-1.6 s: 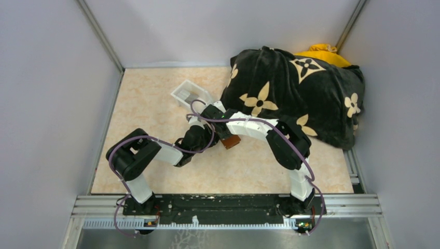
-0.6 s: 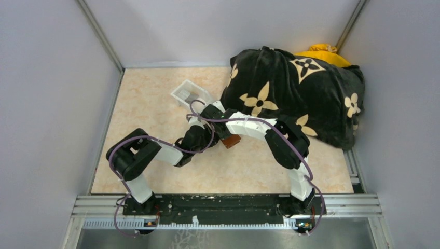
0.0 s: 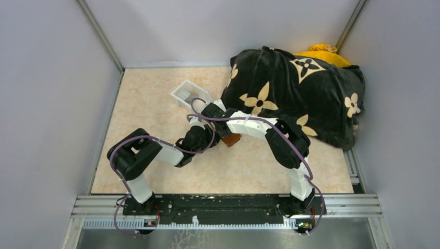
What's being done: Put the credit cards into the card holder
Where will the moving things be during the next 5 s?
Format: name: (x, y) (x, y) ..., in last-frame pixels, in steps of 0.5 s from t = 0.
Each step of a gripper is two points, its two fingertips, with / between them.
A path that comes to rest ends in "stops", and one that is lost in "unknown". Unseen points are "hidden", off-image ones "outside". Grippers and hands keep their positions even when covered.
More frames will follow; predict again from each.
brown leather card holder: (230, 137) (230, 137) (230, 137) (230, 137) (230, 137) (230, 137) (230, 137) (229, 136) (230, 132) (228, 128) (225, 127)
robot's right gripper: (229, 132)/(230, 131) (228, 132)/(230, 131) (229, 131)/(231, 130) (230, 131)/(232, 130) (230, 130)/(231, 130) (230, 130)/(230, 130) (229, 131)/(230, 131) (229, 130)/(229, 130) (229, 128)/(229, 128) (226, 123)/(226, 123) (222, 126)/(225, 125)

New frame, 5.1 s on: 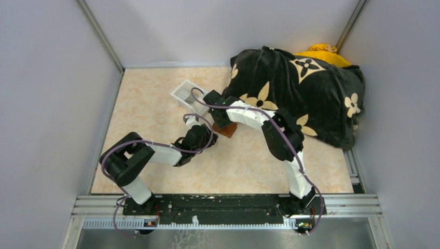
robot's left gripper: (212, 138)/(216, 136) (211, 137)/(216, 135) (208, 136)/(214, 134) (208, 135)/(214, 134) (209, 133)/(215, 131) (209, 132)/(214, 131) (203, 134)/(208, 132) stops
robot's right gripper: (222, 127)/(225, 125) (220, 119)/(223, 118) (232, 119)/(235, 118) (234, 116)/(235, 116) (234, 121)/(235, 120) (232, 123)/(232, 123) (227, 131)/(228, 130) (231, 129)/(234, 129) (223, 125)/(227, 125) (222, 127)/(227, 127) (223, 130)/(228, 130)

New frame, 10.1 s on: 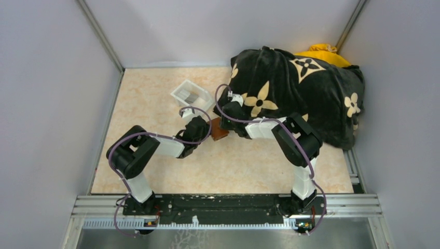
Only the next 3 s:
brown leather card holder: (218, 129) (218, 129) (219, 127) (217, 127) (216, 128) (217, 137) (218, 139)
robot's left gripper: (207, 129)/(210, 128) (208, 129)/(210, 128) (209, 128)/(210, 128) (209, 128)/(210, 128) (209, 128)/(209, 128) (207, 135)/(210, 133) (198, 135)/(207, 132)
robot's right gripper: (222, 124)/(226, 124) (222, 125)/(227, 125) (223, 124)/(227, 125) (224, 125)/(228, 126) (224, 125)/(228, 126) (226, 133)/(230, 133) (235, 135)/(240, 134)

